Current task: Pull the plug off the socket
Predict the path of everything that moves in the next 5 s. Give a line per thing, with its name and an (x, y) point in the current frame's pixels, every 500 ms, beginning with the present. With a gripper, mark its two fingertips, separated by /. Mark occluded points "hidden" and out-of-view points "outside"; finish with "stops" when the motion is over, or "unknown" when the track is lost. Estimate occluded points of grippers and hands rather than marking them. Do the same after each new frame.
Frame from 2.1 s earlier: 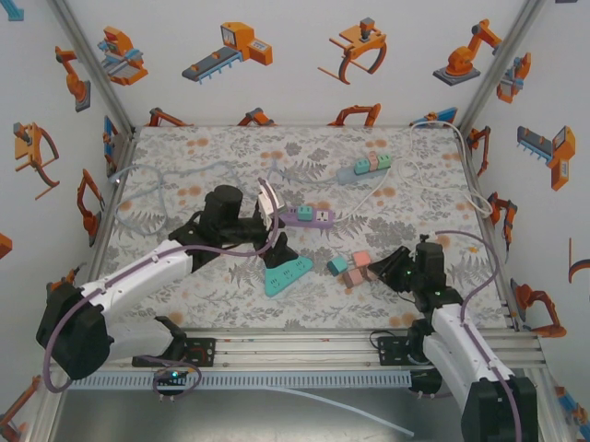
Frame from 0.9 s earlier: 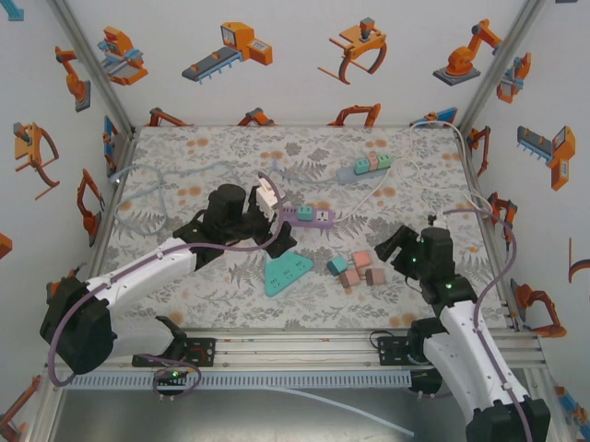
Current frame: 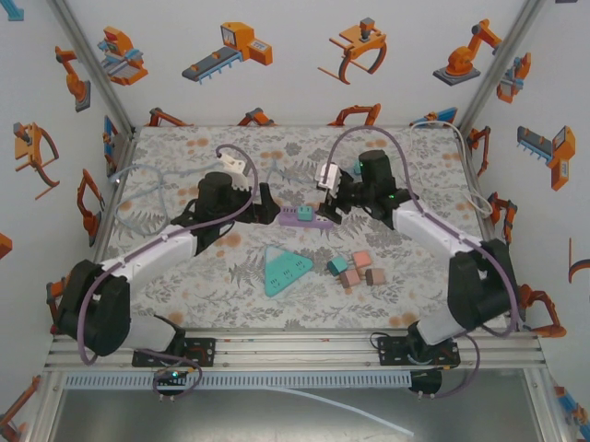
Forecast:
robot's left gripper: (250, 190)/(277, 195) (264, 193)/(286, 193) (273, 191)/(287, 190) (276, 198)/(289, 197) (280, 198)/(292, 199) stops
robot's right gripper: (310, 204)/(316, 182) (296, 210)/(298, 196) (295, 212)/(296, 204) (295, 212)/(295, 204) (294, 213)/(295, 204) (294, 212)/(295, 203) (294, 211)/(295, 203) (293, 211)/(295, 202) (296, 210)/(298, 202) stops

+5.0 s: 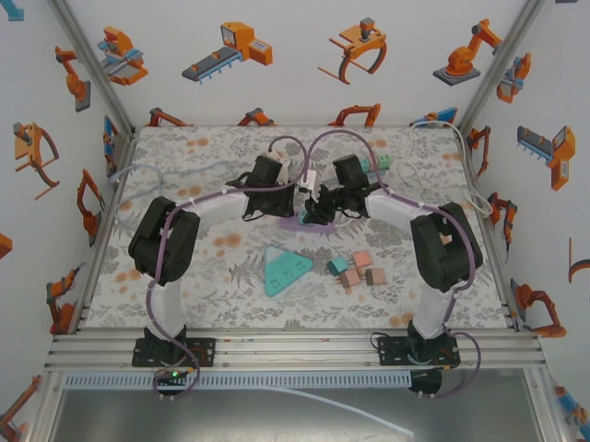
light blue power strip: (362, 171) (362, 171) hidden hidden (362, 171) (362, 171) (362, 171) (362, 171) (362, 171) (356, 175) (321, 188)
teal plug: (305, 217) (301, 198) (318, 196) (352, 205) (386, 230) (381, 247) (379, 254) stops
green plug: (383, 161) (383, 161) hidden hidden (383, 161) (383, 161) (383, 161) (383, 161) (383, 161) (376, 165) (339, 180)
pink plug: (372, 162) (372, 162) hidden hidden (372, 162) (372, 162) (372, 162) (372, 162) (372, 162) (365, 166) (328, 180)
teal USB plug: (361, 166) hidden hidden hidden (361, 166) (361, 166) (361, 166) (361, 166) (361, 166) (354, 169) (318, 183)
robot's left gripper: (282, 199)/(294, 202) (285, 203)/(297, 206) (279, 207)/(291, 209) (273, 189)/(288, 192) (274, 201)/(294, 220) (275, 205)/(292, 229) (276, 207)/(293, 230) (274, 204)/(293, 227) (291, 157)/(318, 164) (327, 150)/(345, 170) (307, 167)/(322, 187)
robot's right gripper: (297, 212)/(300, 204) (291, 199)/(293, 190) (297, 189)/(300, 180) (351, 179)/(360, 177) (400, 209)/(406, 214) (391, 227)/(397, 233) (387, 235)/(395, 243) (394, 228)/(406, 239) (399, 134)/(412, 144) (380, 138)/(391, 146) (346, 151)/(357, 159)

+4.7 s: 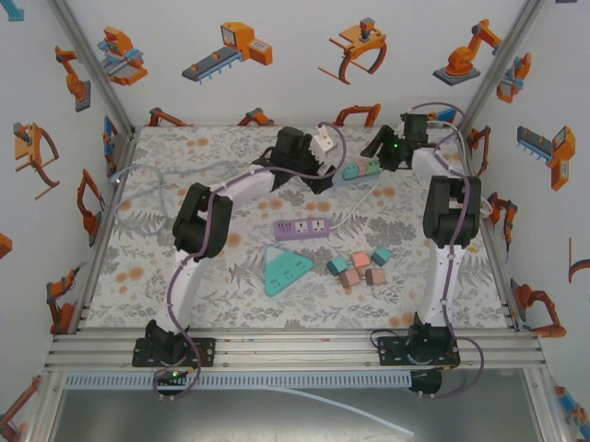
light blue power strip: (353, 177) (300, 196) (294, 201) (289, 206) stops
green plug: (372, 167) (317, 189) (313, 196) (310, 203) hidden hidden hidden hidden (310, 203) stops
pink plug: (361, 168) (306, 189) (301, 195) (297, 201) stops
teal USB plug: (350, 171) (296, 191) (290, 196) (284, 201) stops
robot's left gripper: (326, 155)/(341, 177) (282, 172)/(301, 188) (263, 172)/(287, 180) (250, 161)/(274, 160) (246, 170)/(271, 168) (264, 178)/(278, 178) (271, 182)/(281, 182) stops
robot's right gripper: (369, 143)/(380, 152) (312, 164)/(324, 172) (301, 163)/(316, 169) (309, 163)/(323, 150) (299, 206)/(302, 189) (295, 204)/(297, 191) stops

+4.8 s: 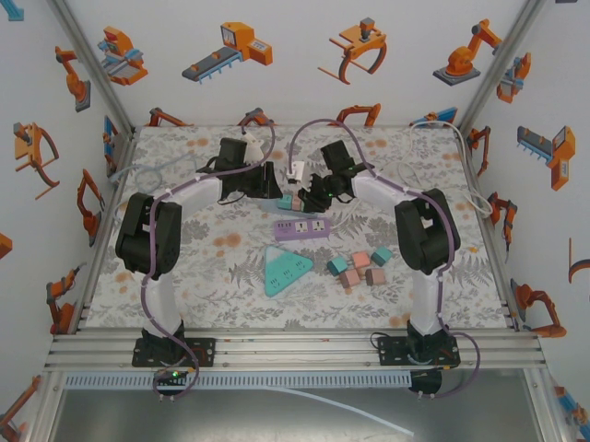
green plug: (310, 203) (310, 203) (309, 196) (324, 184) (361, 195) (384, 248) (389, 268) (390, 271) stops
robot's left gripper: (274, 183)/(284, 184) (273, 183)/(284, 184) (273, 183)/(283, 184) (272, 182)/(284, 183) (274, 175)/(288, 176) (301, 188)/(309, 204) (316, 204)/(317, 231) (312, 201)/(316, 232) (311, 197)/(317, 227) (270, 170)/(292, 183) (248, 166)/(272, 167)
robot's right gripper: (296, 203)/(298, 195) (295, 203)/(297, 195) (295, 197)/(298, 189) (293, 165)/(299, 158) (366, 165)/(374, 168) (420, 233)/(427, 241) (398, 251)/(404, 258) (398, 252)/(406, 262) (406, 250)/(417, 264) (352, 192)/(370, 189) (288, 189)/(297, 168)

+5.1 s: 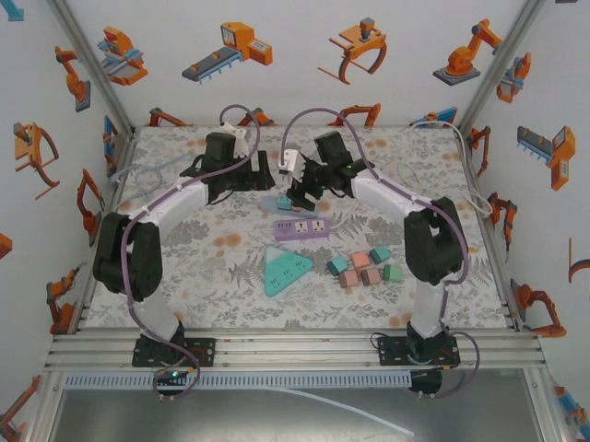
pink plug: (297, 201) (297, 201) (297, 201) (297, 202) (297, 202) (297, 202) (297, 202) (297, 201) (296, 198) (290, 187) (334, 172)
robot's left gripper: (249, 169)/(272, 169) (261, 182)/(277, 182) (269, 188)/(281, 188) (271, 188)/(282, 187) (275, 191)/(285, 189) (277, 192)/(286, 190) (278, 191)/(286, 190) (278, 192)/(285, 190) (279, 191)/(287, 190) (279, 191)/(287, 189) (278, 182)/(287, 181)
robot's right gripper: (285, 196)/(290, 175) (286, 200)/(289, 187) (286, 198)/(288, 187) (285, 201)/(287, 191) (284, 201)/(286, 191) (284, 202)/(285, 191) (283, 203)/(284, 191) (283, 202)/(285, 190) (282, 197)/(283, 186) (270, 182)/(272, 169) (324, 147)/(337, 144)

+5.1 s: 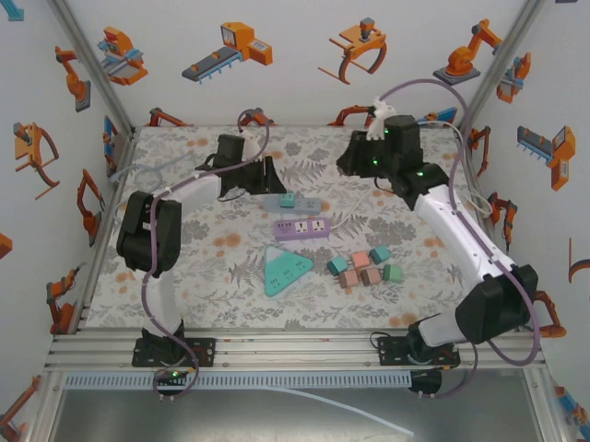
pink plug: (343, 169) (407, 215) (405, 247) (400, 256) stops
robot's left gripper: (277, 179)/(286, 178) (294, 178)/(301, 189) (308, 204)/(308, 229) (308, 204)/(308, 234) (307, 202)/(308, 234) (293, 183)/(305, 211) (245, 164)/(269, 168) (240, 173)/(263, 170) (248, 181)/(265, 178) (255, 189)/(267, 187) (261, 193)/(271, 192)
robot's right gripper: (344, 145)/(357, 145) (418, 197)/(426, 208) (413, 240)/(419, 252) (411, 243)/(416, 255) (415, 242)/(423, 258) (393, 179)/(409, 188) (301, 166)/(316, 157) (280, 192)/(285, 176) (276, 198)/(277, 187) stops

